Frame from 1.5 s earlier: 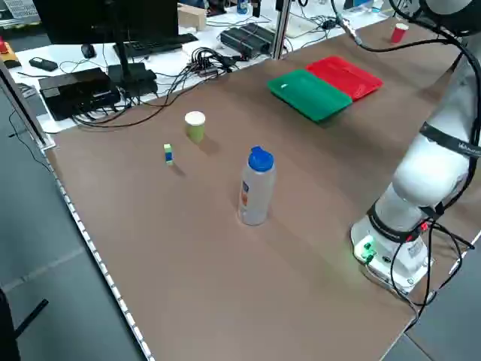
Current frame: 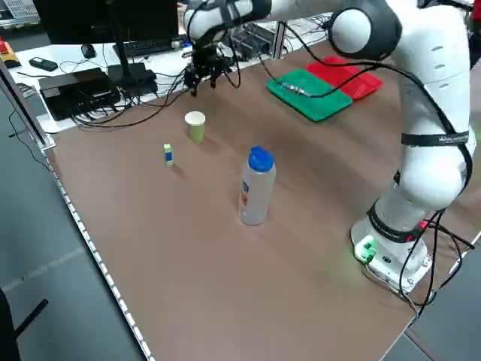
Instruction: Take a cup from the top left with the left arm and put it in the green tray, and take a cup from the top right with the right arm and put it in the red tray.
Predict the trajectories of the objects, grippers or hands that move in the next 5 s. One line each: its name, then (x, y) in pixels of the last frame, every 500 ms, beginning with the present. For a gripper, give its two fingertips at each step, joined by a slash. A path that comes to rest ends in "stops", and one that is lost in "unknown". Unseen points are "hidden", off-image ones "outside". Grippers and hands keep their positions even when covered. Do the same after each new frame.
green paper cup: (195, 126) (195, 124) (194, 123) (219, 99) (254, 78) (277, 83) (299, 87) (312, 89) stops
left gripper: (194, 96)/(213, 86) (196, 104)/(208, 99) (198, 112)/(203, 111) (222, 91)/(226, 92) (255, 70)/(259, 71) (277, 75)/(281, 76) (299, 80)/(303, 81) (308, 76)/(311, 76) (295, 58)/(301, 56) (283, 40)/(290, 36) (271, 25)/(282, 19)

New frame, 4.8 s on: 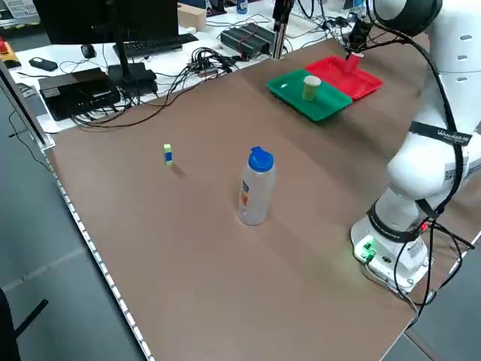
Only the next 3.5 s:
red paper cup: (352, 62) (351, 68) (350, 70) (348, 71) stops
left gripper: (275, 29)/(283, 24) (264, 18)/(281, 12) (261, 12)/(282, 6) (264, 11)/(286, 6) (267, 10)/(289, 5) (269, 11)/(292, 6) (272, 13)/(294, 8) (273, 14)/(295, 8)

